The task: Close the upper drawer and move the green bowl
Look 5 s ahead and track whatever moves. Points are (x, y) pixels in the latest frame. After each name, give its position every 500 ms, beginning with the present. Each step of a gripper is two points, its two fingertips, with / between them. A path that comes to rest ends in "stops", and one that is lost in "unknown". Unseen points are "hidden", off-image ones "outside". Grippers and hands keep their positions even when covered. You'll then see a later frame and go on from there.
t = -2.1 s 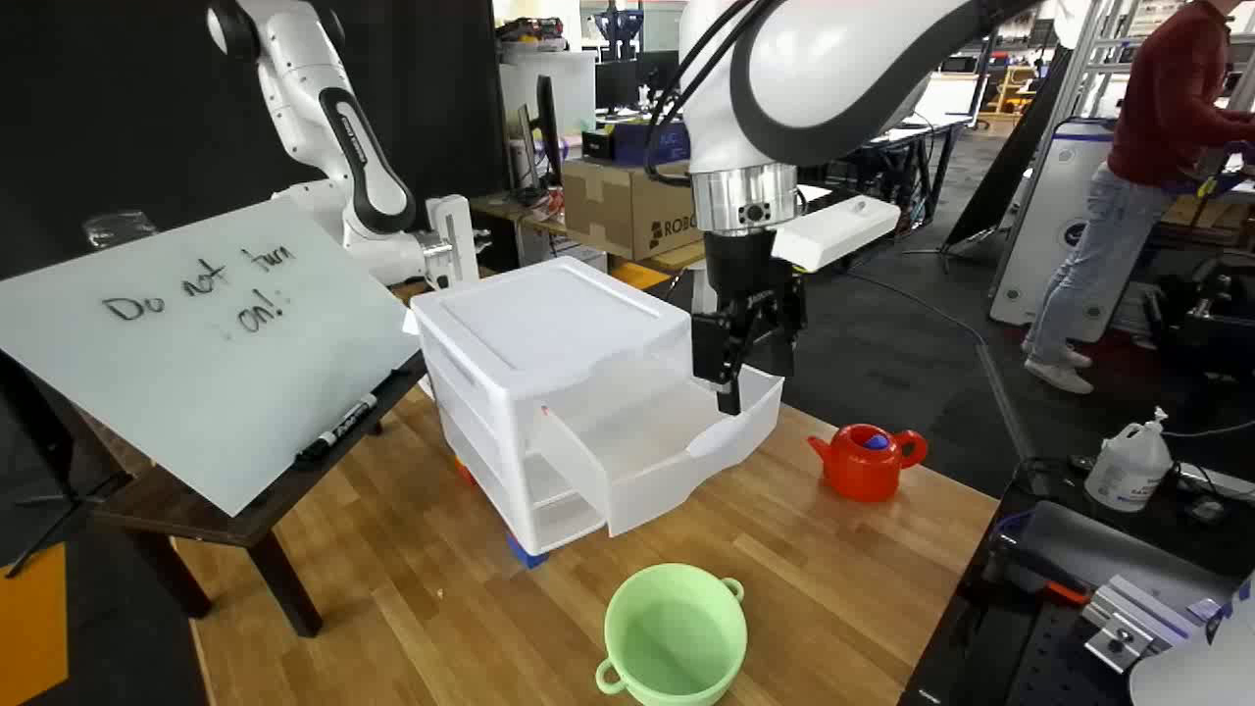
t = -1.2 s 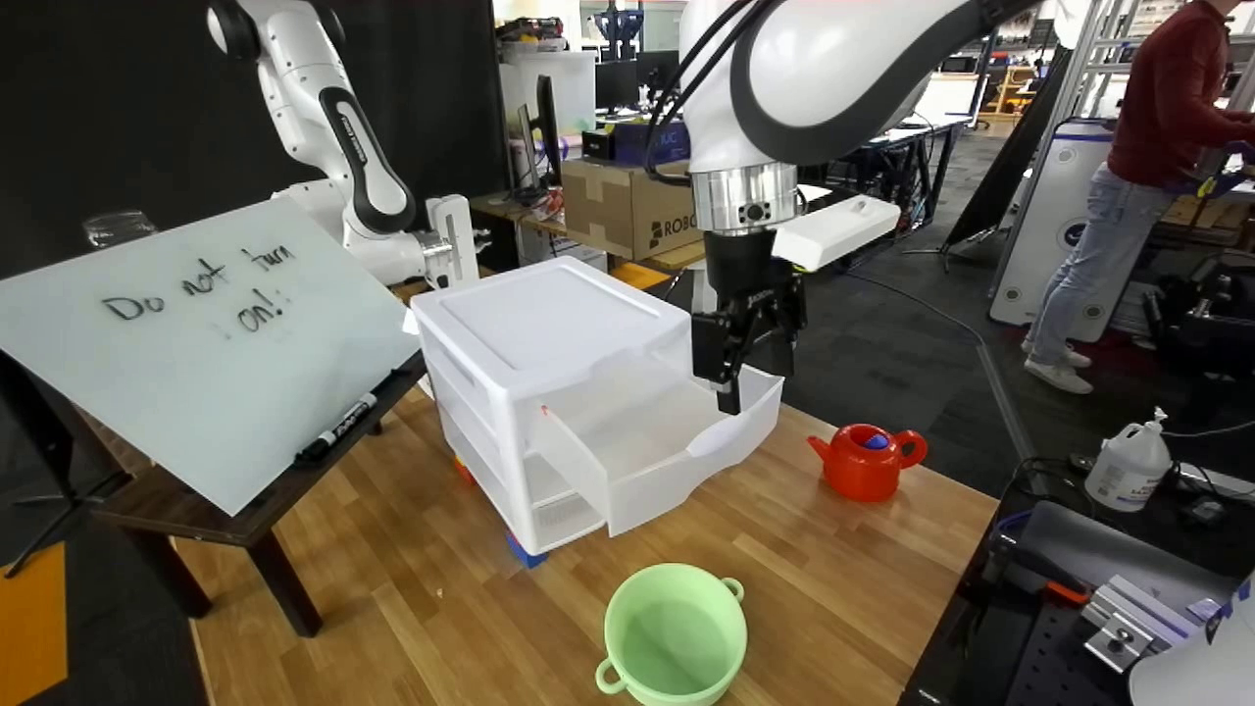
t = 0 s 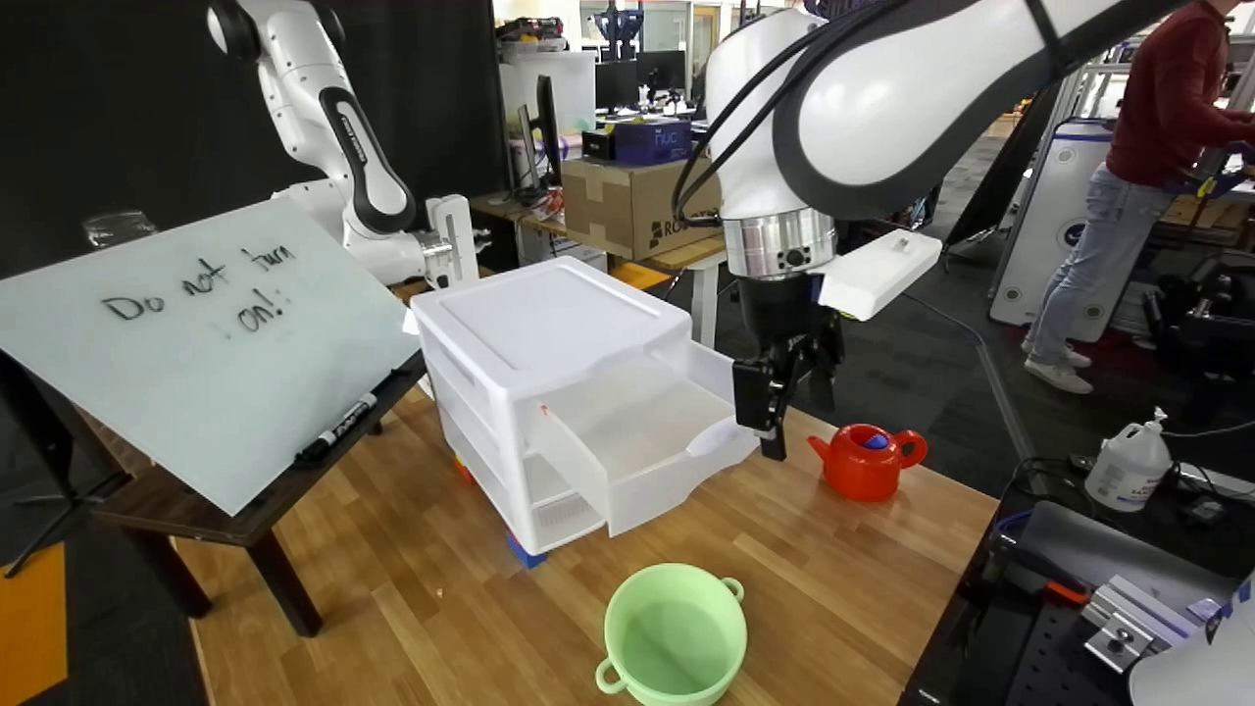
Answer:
white plastic upper drawer: (643, 426) (643, 426) (635, 419) (627, 412) (625, 410) (625, 410) (625, 410) (625, 410) (619, 405) (598, 391) (586, 380)
gripper: (818, 409)/(776, 452) (814, 407)/(771, 449) (794, 393)/(750, 432) (755, 356)/(710, 386) (750, 344)/(705, 372) (750, 354)/(706, 384) (762, 379)/(720, 419) (776, 403)/(733, 448) (771, 442)/(726, 488) (727, 413)/(679, 458) (723, 381)/(675, 421)

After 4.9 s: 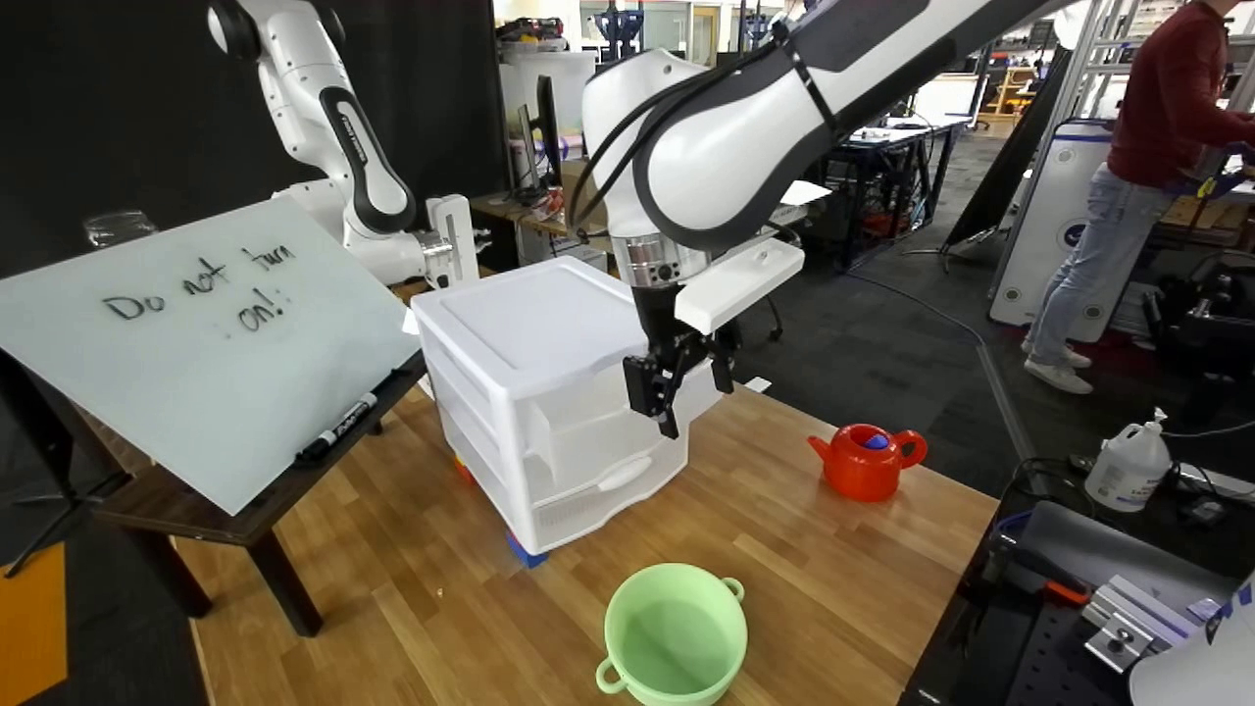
white plastic upper drawer: (588, 382) (582, 376) (578, 374) (577, 373) (571, 369) (563, 364) stops
gripper: (720, 389)/(672, 431) (726, 357)/(678, 394) (721, 362)/(674, 400) (722, 372)/(675, 411) (709, 434)/(663, 480) (681, 458)/(634, 503) (672, 458)/(626, 501) (672, 458)/(625, 501) (677, 459)/(632, 507) (690, 466)/(646, 518) (709, 505)/(668, 560)

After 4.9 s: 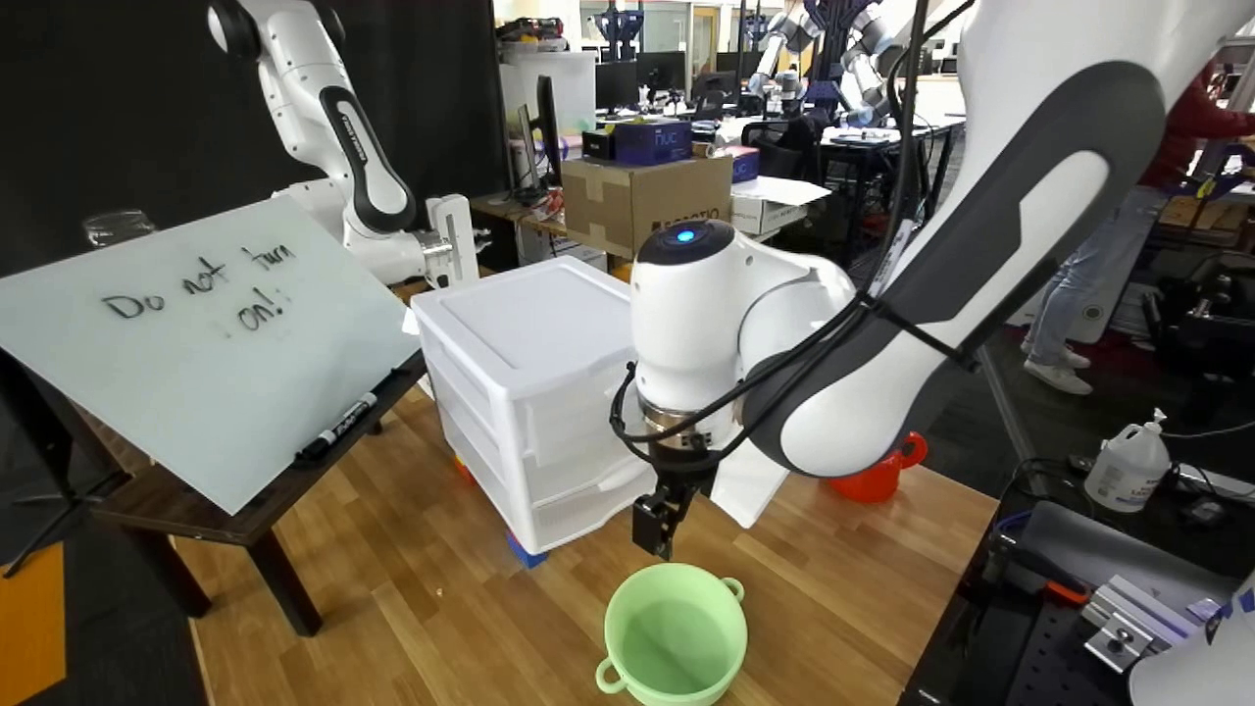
gripper: (705, 496)/(664, 550) (714, 526)/(675, 581) (732, 541)/(692, 587) (723, 529)/(685, 570) (718, 531)/(680, 570) (722, 532)/(684, 571) (717, 536)/(680, 578) (708, 538)/(673, 587) (711, 544)/(677, 593) (721, 561)/(689, 614) (728, 570)/(705, 608)

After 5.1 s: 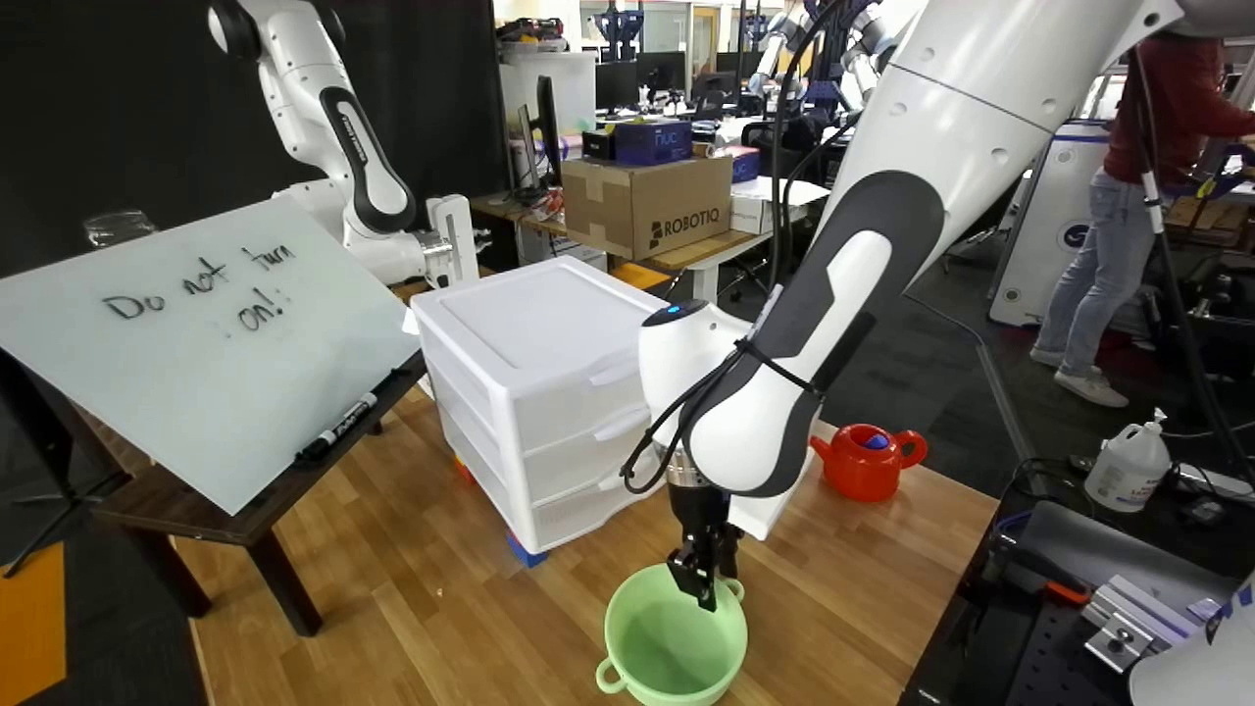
green bowl with handles: (675, 635) (675, 631) (675, 628) (698, 639) (734, 636) (726, 613) (711, 588) (695, 563) (711, 569) (713, 566) (725, 558)
gripper: (726, 572)/(708, 603) (724, 571)/(715, 585) (726, 568)/(716, 582) (752, 583)/(742, 597) (792, 589)/(780, 602) (796, 580)/(781, 590) (795, 584)/(779, 590) (773, 568)/(754, 568) (797, 585)/(778, 584) (797, 585)/(778, 583) (803, 574)/(784, 570)

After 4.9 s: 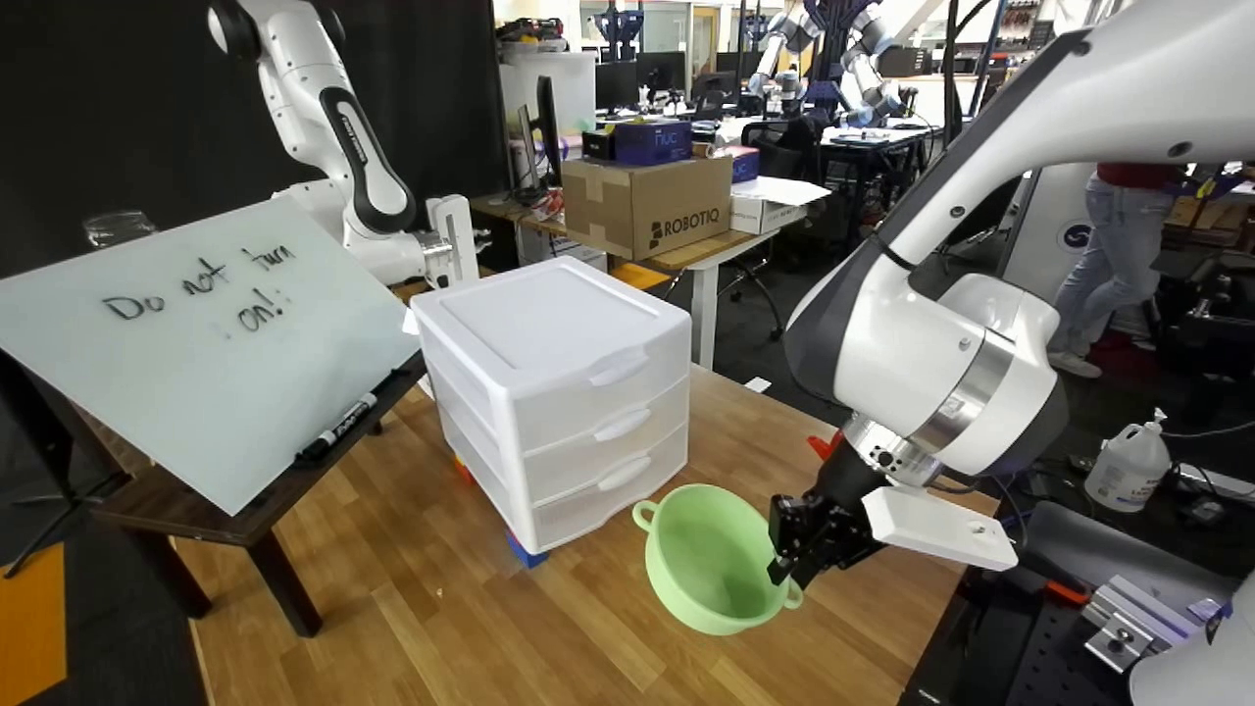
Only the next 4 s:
green bowl with handles: (716, 559) (750, 560) (785, 603) (804, 611) (798, 605) stops
gripper: (798, 579)/(779, 576) (831, 599)/(811, 590) (867, 661)/(844, 647) (862, 678)/(837, 660) (859, 652)/(803, 613) (857, 648)/(791, 606) (855, 671)/(786, 636) outside outside

